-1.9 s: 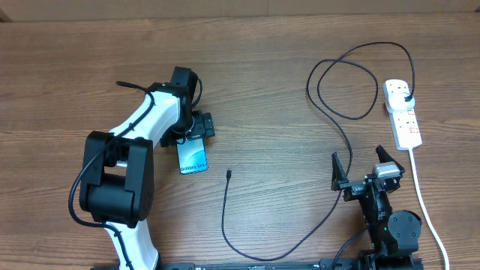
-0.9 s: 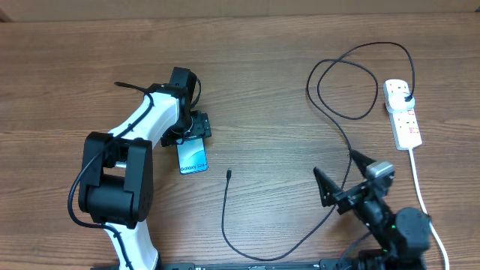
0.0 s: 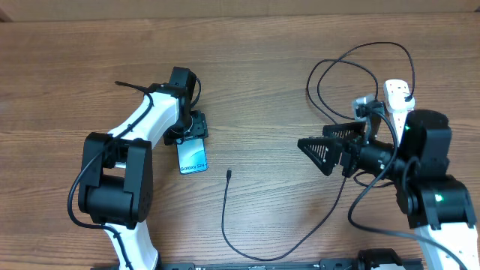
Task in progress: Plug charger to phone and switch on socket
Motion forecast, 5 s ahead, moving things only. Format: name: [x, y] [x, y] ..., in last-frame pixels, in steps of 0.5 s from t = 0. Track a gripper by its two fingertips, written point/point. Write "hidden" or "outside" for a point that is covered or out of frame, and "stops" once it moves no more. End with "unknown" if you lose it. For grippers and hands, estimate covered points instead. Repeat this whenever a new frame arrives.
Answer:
blue-screen Galaxy smartphone: [191, 147] [194, 146] [211, 144] [214, 145] [217, 147] [219, 148] [220, 147] [220, 147] [222, 148] stops
robot's left gripper: [180, 140]/[202, 136] [186, 139]/[207, 134] [204, 139]/[223, 134] [210, 141]/[227, 136] [210, 142]/[228, 136] [212, 142]/[229, 137] [212, 142]/[229, 137] [213, 142]/[230, 136] [216, 142]/[232, 138] stops
robot's right gripper: [300, 142]/[322, 129] [290, 147]/[309, 150] [255, 154]/[274, 156] [221, 159]/[246, 158] [218, 153]/[244, 155] [218, 150]/[237, 152] [220, 152]/[233, 153] [221, 153]/[231, 154] [221, 152]/[228, 153] [224, 152]/[228, 153] [226, 153]/[227, 153]

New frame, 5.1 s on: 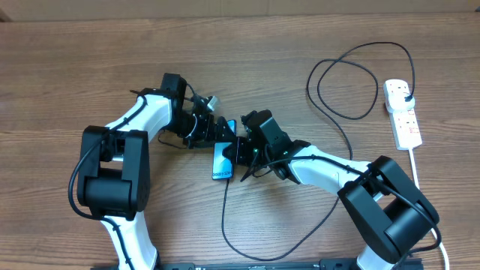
blue-screen Galaxy smartphone: [224, 150] [223, 151] [221, 161] [220, 171] [219, 175] [219, 176] [219, 178] [220, 181] [220, 181] [219, 179] [219, 178]
robot's left gripper: [217, 144]/[237, 138] [215, 142]/[236, 135] [190, 122]/[209, 109] [173, 126]/[197, 115] [157, 125]/[186, 116] stops
robot's right gripper: [226, 153]/[226, 153] [225, 154]/[225, 154] [223, 157]/[223, 157] [222, 173]/[222, 173] [222, 176]/[222, 176] [222, 177]/[222, 177] [222, 178]/[222, 178] [222, 180]/[222, 180] [223, 182]/[223, 182] [221, 178]/[221, 178] [220, 176]/[220, 176]

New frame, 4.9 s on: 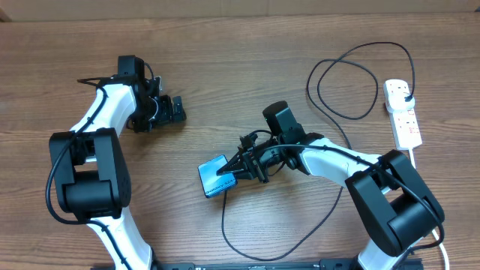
blue-screen Galaxy smartphone: [217, 176] [226, 183] [235, 191] [241, 197] [241, 197] [241, 197] [241, 197] [241, 197] [243, 191] [256, 177] [259, 154]
robot's right gripper: [220, 176]/[220, 176] [230, 187]/[230, 187] [239, 188]/[239, 188] [245, 197]/[245, 197] [245, 197]/[245, 197] [245, 197]/[245, 197] [245, 197]/[245, 197] [244, 197]/[244, 197] [247, 191]/[247, 191] [261, 175]/[261, 176] [261, 158]/[261, 158]

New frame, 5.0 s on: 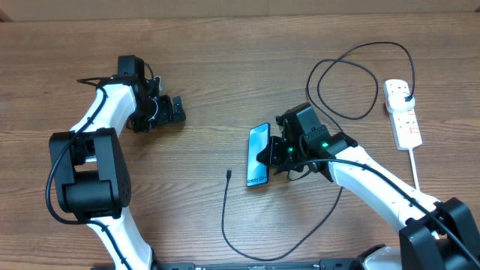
blue-screen Galaxy smartphone: [259, 154] [265, 151] [262, 151] [255, 142] [251, 128] [247, 115] [245, 122] [244, 124] [241, 127] [232, 134] [218, 127]
robot's left gripper: [155, 125]/[184, 117] [154, 123]/[184, 114] [154, 113]/[183, 105] [202, 106]/[211, 95] [230, 111]/[229, 104] [242, 115]/[242, 111] [245, 117]/[245, 115] [244, 116]/[244, 115] [244, 118]/[244, 118] [230, 128]/[230, 128] [221, 122]/[221, 122]
robot's right gripper: [261, 158]/[261, 158] [267, 155]/[267, 155] [266, 157]/[266, 157] [253, 139]/[253, 139] [247, 126]/[247, 126] [249, 119]/[249, 119] [244, 130]/[246, 131] [242, 130]/[246, 130] [235, 125]/[249, 124] [249, 134]/[272, 141] [261, 137]/[287, 146]

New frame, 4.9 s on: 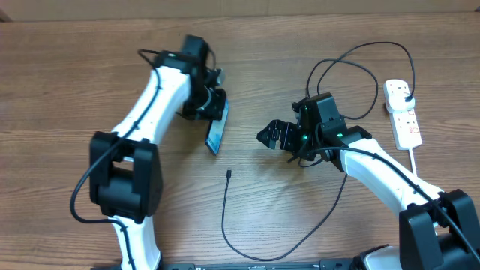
blue-screen Galaxy smartphone: [217, 125] [218, 132] [218, 139] [218, 141] [225, 139] [231, 154] [239, 153] [246, 150] [247, 149] [248, 149] [243, 149]
robot's left gripper: [220, 118]/[220, 118] [221, 128]/[221, 128] [218, 134]/[221, 135] [219, 142]/[221, 142] [227, 137]/[227, 137] [237, 157]/[238, 157] [247, 156]/[247, 155] [254, 151]/[255, 151] stops

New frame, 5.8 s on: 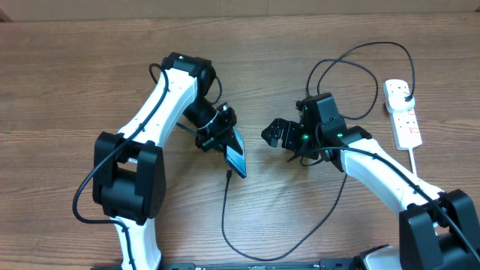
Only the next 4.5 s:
blue-screen Galaxy smartphone: [235, 150] [230, 133] [223, 115] [222, 113] [228, 112] [228, 110] [218, 112] [197, 118] stops
robot's left gripper: [240, 152]/[241, 152] [235, 134]/[235, 134] [228, 121]/[228, 121] [225, 117]/[225, 117] [235, 115]/[235, 115] [240, 120]/[240, 120] [225, 115]/[225, 115] [204, 118]/[205, 118] stops
robot's right gripper: [264, 135]/[292, 143] [264, 134]/[292, 143] [264, 134]/[292, 143] [264, 134]/[292, 143] [258, 143]/[284, 152] [246, 155]/[273, 161] [238, 163]/[262, 167] [231, 174]/[254, 179] stops

